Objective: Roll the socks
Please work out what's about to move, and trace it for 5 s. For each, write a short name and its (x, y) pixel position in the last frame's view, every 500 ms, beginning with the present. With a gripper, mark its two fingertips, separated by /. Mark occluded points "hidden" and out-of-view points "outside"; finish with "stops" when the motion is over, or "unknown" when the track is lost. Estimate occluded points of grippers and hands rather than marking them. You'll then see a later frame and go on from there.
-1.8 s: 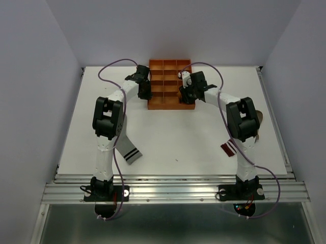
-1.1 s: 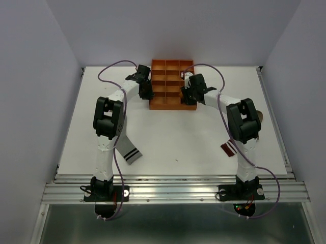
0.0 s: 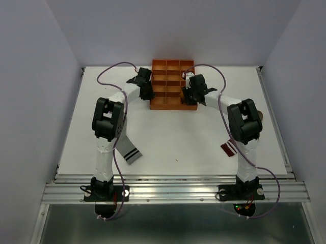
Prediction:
robot's right gripper: (188, 102)/(193, 100) (188, 103)/(194, 100) (187, 103)/(195, 99) (186, 101)/(195, 98) (185, 98)/(195, 94) (182, 95)/(193, 90) (179, 95)/(190, 90) (179, 95)/(191, 92) (181, 94)/(193, 91) (181, 94)/(188, 93) (182, 94)/(187, 93)

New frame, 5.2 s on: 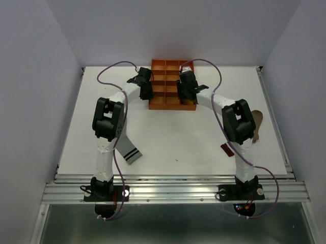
robot's right gripper: (182, 94)/(187, 93) (182, 94)/(187, 93) (188, 92)/(191, 91) (183, 95)/(186, 94) (183, 96)/(185, 95) (184, 99)/(186, 98) (183, 98)/(187, 97) (183, 98)/(189, 96) (183, 97)/(190, 95) (182, 98)/(190, 95) (180, 95)/(188, 93)

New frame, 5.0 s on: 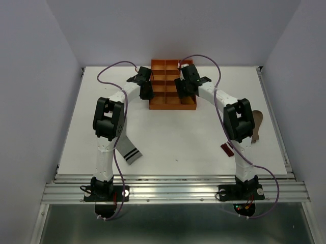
grey sock with black stripes: (123, 138) (123, 138) (123, 138) (123, 138) (123, 138) (123, 138) (123, 138) (123, 138) (123, 138) (123, 138) (129, 133)
robot's left gripper: (150, 99)/(151, 98) (150, 99)/(151, 98) (150, 99)/(151, 98) (150, 99)/(151, 98) (150, 99)/(151, 98) (150, 99)/(151, 98) (150, 98)/(152, 98) (146, 94)/(155, 91) (134, 80)/(148, 74) (123, 137)/(135, 127) (127, 145)/(139, 135)
robot's right gripper: (180, 95)/(188, 93) (183, 94)/(192, 91) (185, 98)/(192, 96) (183, 100)/(190, 98) (185, 99)/(192, 98) (184, 98)/(192, 96) (183, 93)/(191, 90) (183, 83)/(199, 80) (193, 89)/(211, 87) (195, 105)/(212, 105) (195, 108)/(212, 109)

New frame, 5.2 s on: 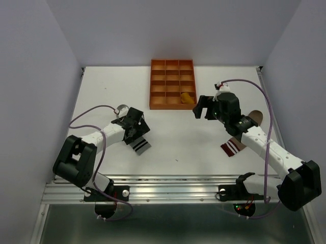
grey sock with black stripes: (131, 131) (147, 128) (147, 128) (147, 128) (147, 128) (147, 128) (147, 129) (151, 132) (160, 135) stops
robot's left gripper: (134, 139)/(147, 131) (150, 136)/(164, 132) (136, 122)/(150, 115) (133, 125)/(147, 117) (134, 132)/(147, 124) (135, 132)/(149, 125) (134, 136)/(148, 128) (134, 140)/(148, 132) (140, 149)/(153, 143) (143, 154)/(155, 149) (154, 156)/(167, 156)
robot's right gripper: (194, 109)/(210, 108) (184, 117)/(198, 113) (167, 128)/(175, 113) (171, 135)/(165, 117) (169, 155)/(161, 142) (165, 154)/(160, 144) (159, 146)/(157, 144) (163, 149)/(163, 148) (173, 155)/(173, 154) (178, 156)/(178, 155) (177, 154)/(177, 154)

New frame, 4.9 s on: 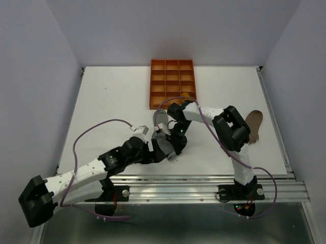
grey sock with black stripes: (162, 136) (162, 136) (162, 136) (163, 136) (162, 136) (161, 136) (160, 137) (157, 137) (155, 136) (152, 135) (151, 135)
robot's left gripper: (153, 156)/(165, 155) (165, 151)/(178, 156) (166, 152)/(177, 158) (168, 154)/(175, 158) (171, 157)/(172, 157) (177, 157)/(178, 157) (178, 151)/(179, 151) (174, 153)/(175, 153) (170, 152)/(171, 152) (167, 151)/(168, 151) (165, 152)/(165, 152)
robot's right gripper: (177, 154)/(177, 154) (177, 154)/(177, 154) (177, 155)/(177, 154) (177, 155)/(177, 154) (177, 155)/(177, 154) (177, 153)/(177, 150) (181, 142)/(181, 137) (180, 131)/(181, 126) (176, 83)/(183, 82) (180, 121)/(187, 122) (171, 141)/(177, 142)

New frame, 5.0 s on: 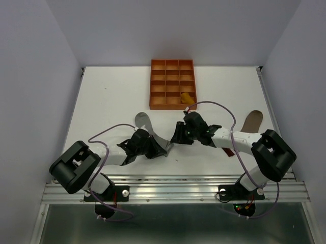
grey sock with black stripes: (151, 135) (150, 135) (148, 136) (146, 139) (161, 137) (171, 135) (171, 135) (168, 135) (164, 136) (162, 136) (161, 136)
robot's left gripper: (165, 152)/(166, 152) (164, 153)/(165, 152) (164, 153)/(165, 152) (161, 151)/(164, 149) (154, 151)/(159, 148) (153, 150)/(159, 147) (172, 159)/(178, 160) (186, 158)/(193, 162) (183, 150)/(190, 153) (184, 144)/(189, 147) (185, 146)/(185, 146)
robot's right gripper: (171, 140)/(178, 141) (169, 145)/(175, 145) (165, 145)/(170, 145) (170, 144)/(170, 144) (187, 138)/(187, 138) (199, 135)/(199, 135) (193, 139)/(193, 139) (190, 141)/(190, 141) (187, 143)/(187, 143) (185, 144)/(185, 144) (183, 143)/(185, 143)

